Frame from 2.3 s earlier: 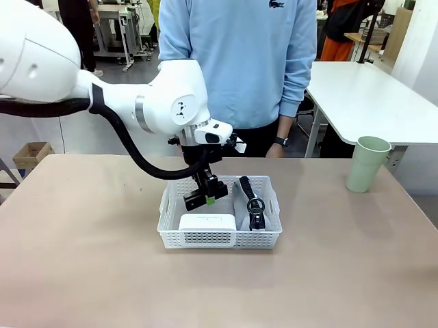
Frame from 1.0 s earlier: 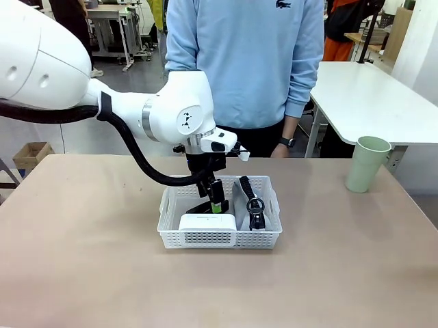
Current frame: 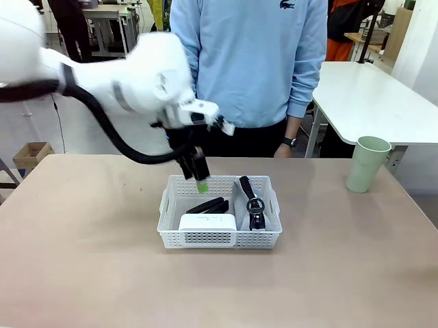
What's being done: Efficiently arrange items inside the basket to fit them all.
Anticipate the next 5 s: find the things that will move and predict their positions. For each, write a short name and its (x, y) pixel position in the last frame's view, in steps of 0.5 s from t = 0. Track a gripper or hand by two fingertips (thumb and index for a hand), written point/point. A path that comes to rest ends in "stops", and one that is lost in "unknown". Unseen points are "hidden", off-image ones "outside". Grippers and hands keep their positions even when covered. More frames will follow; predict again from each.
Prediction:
black stapler: (207, 208) (207, 208) (207, 208) (207, 208) (208, 213) stops
left gripper: (204, 191)/(195, 182) (114, 139)/(107, 149) outside outside outside outside outside outside outside outside outside
right gripper: outside outside outside outside outside outside outside (432, 167)/(422, 156) (429, 161)/(421, 147) (415, 166)/(410, 150) (400, 172)/(399, 153)
hand on the left: outside (193, 159)/(188, 167) (201, 152)/(196, 160) (199, 183)/(195, 193) (197, 207)/(191, 216) (195, 201)/(191, 208) (187, 181)/(183, 187) (176, 157)/(171, 166) (176, 161)/(171, 169) stops
hand on the right: (274, 159)/(278, 169) (264, 159)/(268, 168) (216, 135)/(216, 141) (217, 177)/(216, 187) (217, 207)/(219, 216) (219, 199)/(219, 207) (235, 177)/(237, 184) (253, 156)/(258, 163) (247, 160)/(252, 168) (253, 160)/(257, 169) (258, 161)/(262, 170)

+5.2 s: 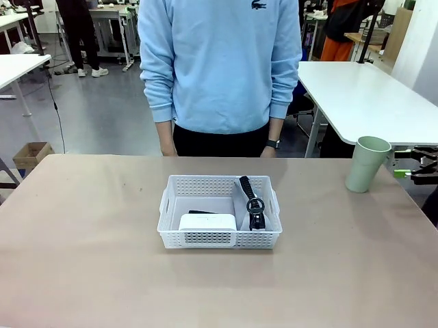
right gripper: (394, 174)/(395, 154) (395, 175)/(396, 155) (385, 170)/(387, 152) (376, 177)/(378, 160) (368, 180)/(371, 163) (360, 182)/(364, 165) (358, 179)/(363, 164) (360, 171)/(365, 158) (357, 172)/(362, 159) (354, 171)/(360, 159) (353, 170)/(358, 159)
hand on the left: (178, 161)/(174, 170) (194, 162)/(189, 171) stops
hand on the right: (260, 161)/(264, 170) (272, 161)/(275, 170) stops

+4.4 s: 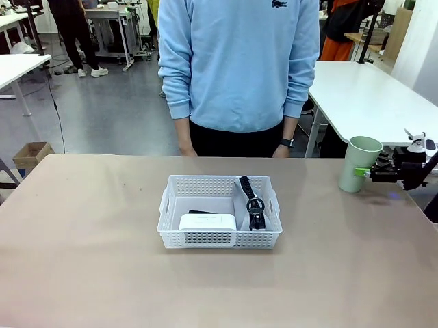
light green cup: (359, 163) (359, 163) (361, 161) (395, 166) (410, 166) (394, 158) (338, 142) (285, 143) (253, 159) (222, 175) (203, 177)
right gripper: (355, 172)/(360, 159) (352, 170)/(358, 160) (355, 168)/(361, 158) (392, 179)/(393, 164) (407, 181)/(406, 164) (390, 172)/(390, 156) (336, 158)/(337, 141) (284, 160)/(287, 144) (252, 177)/(254, 161) (219, 195)/(222, 177) (199, 196)/(203, 180)

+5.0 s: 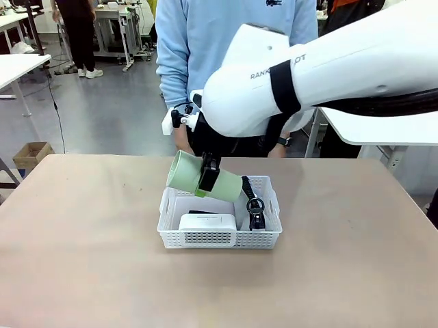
light green cup: (203, 177) (203, 182) (209, 189) (208, 192) (207, 193) (204, 200) stops
right gripper: (199, 196)/(203, 180) (197, 200)/(201, 184) (205, 207)/(207, 191) (204, 209)/(206, 193) (204, 210)/(205, 193) (205, 212)/(205, 191) (205, 212)/(205, 191) (206, 199)/(207, 181) (213, 182)/(214, 165) (237, 158)/(240, 147) (311, 124)/(303, 139)

